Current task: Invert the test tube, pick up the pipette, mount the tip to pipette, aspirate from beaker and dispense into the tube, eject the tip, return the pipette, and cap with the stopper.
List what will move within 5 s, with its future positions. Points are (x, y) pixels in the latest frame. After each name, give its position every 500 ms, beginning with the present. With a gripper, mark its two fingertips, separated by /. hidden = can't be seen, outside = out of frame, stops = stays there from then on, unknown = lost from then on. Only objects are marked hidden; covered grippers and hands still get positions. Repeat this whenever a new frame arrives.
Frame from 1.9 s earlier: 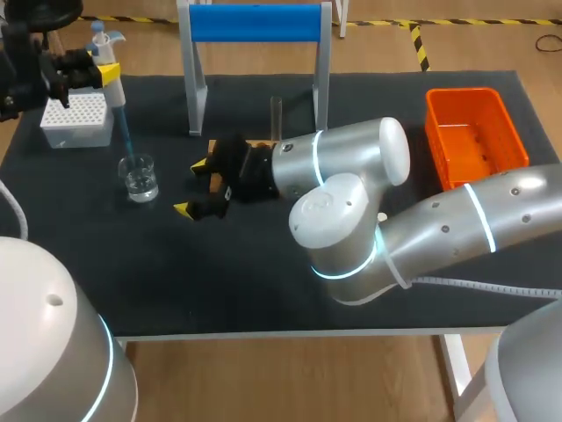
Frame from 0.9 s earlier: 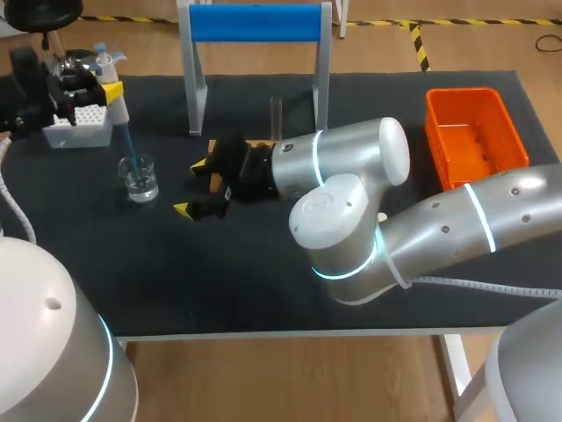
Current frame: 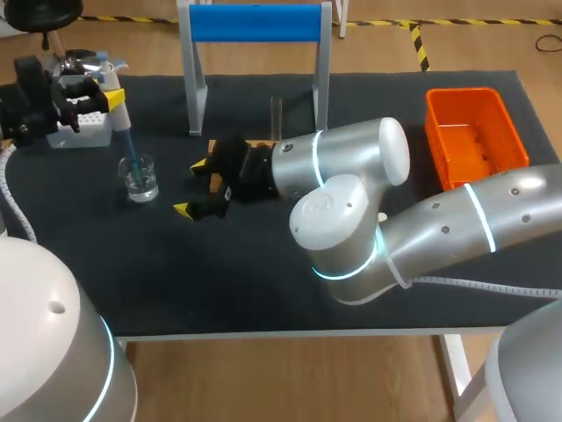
robot's right gripper: (174, 208)/(189, 174) (174, 208)/(188, 174) (174, 208)/(188, 174) (174, 208)/(188, 174) (174, 204)/(188, 168) (178, 170)/(188, 132) (190, 118)/(200, 80) (188, 92)/(187, 55) (169, 70)/(165, 50) (152, 53)/(152, 52) (125, 48)/(125, 48)

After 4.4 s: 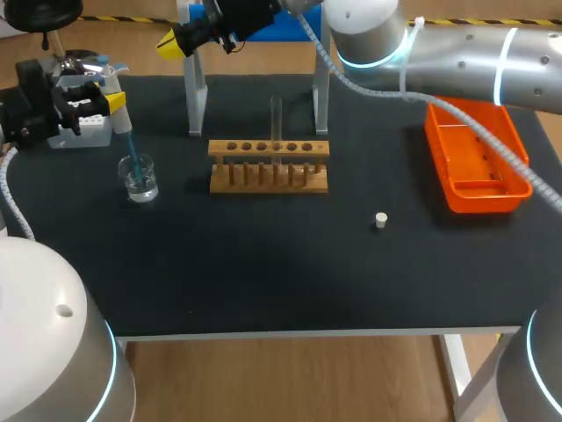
robot's right gripper: (156, 56)/(156, 54) (130, 50)/(130, 50) (110, 45)/(110, 45) (96, 46)/(96, 46) (91, 49)/(91, 49) (85, 51)/(85, 51) (85, 54)/(85, 54) (88, 63)/(88, 63) (91, 70)/(91, 70) (86, 54)/(86, 54) (112, 48)/(105, 28)

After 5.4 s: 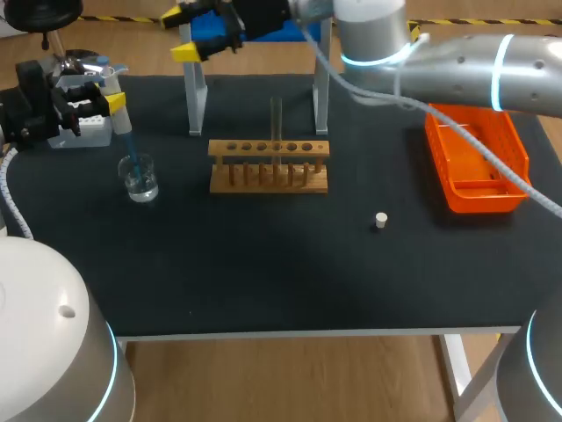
robot's right gripper: (172, 56)/(162, 28) (251, 70)/(242, 43) (295, 96)/(288, 67) (298, 117)/(291, 86) (287, 132)/(281, 103) (270, 135)/(268, 105) (263, 139)/(263, 108) stops

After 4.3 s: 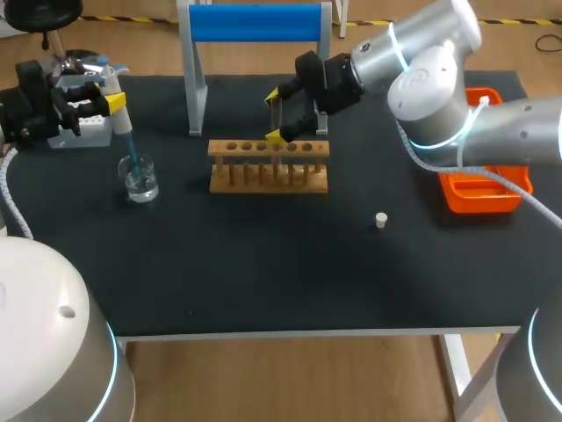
white pipette with blue tip: (119, 117) (118, 114) (117, 112) (115, 102) (111, 84) (133, 59) (161, 32) (195, 20) (234, 18) (266, 16) (273, 17)
robot's left gripper: (118, 88)/(124, 94) (118, 88)/(124, 94) (118, 87)/(124, 94) (113, 75)/(119, 82) (110, 55)/(116, 63) (122, 25)/(128, 33) outside outside outside outside outside

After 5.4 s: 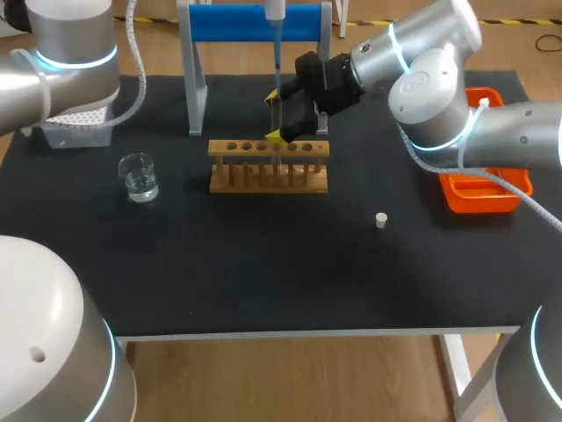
white pipette with blue tip: (276, 20) (274, 23) (272, 24) (269, 24) (275, 22) (274, 26) (271, 30) (271, 32) (271, 35) (272, 38) (272, 41)
robot's left gripper: outside outside outside outside outside outside outside outside outside outside/(282, 4) (279, 1)/(281, 7)

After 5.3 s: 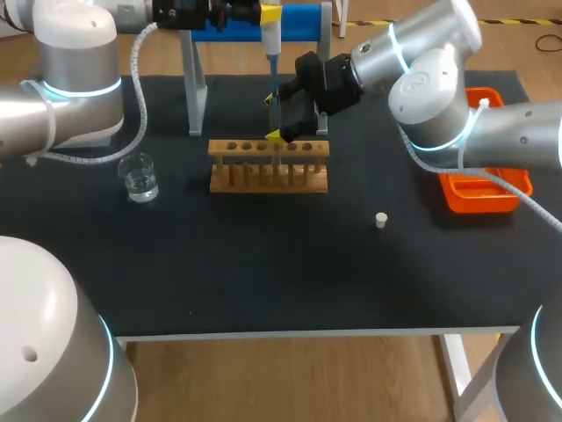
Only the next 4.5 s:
robot's right gripper: (265, 139)/(264, 107) (265, 139)/(264, 107) (265, 139)/(264, 107) (265, 139)/(264, 107) (265, 139)/(264, 107) (269, 138)/(269, 106) (292, 137)/(291, 104) (318, 135)/(320, 102) (336, 106)/(338, 72) (348, 53)/(350, 18)

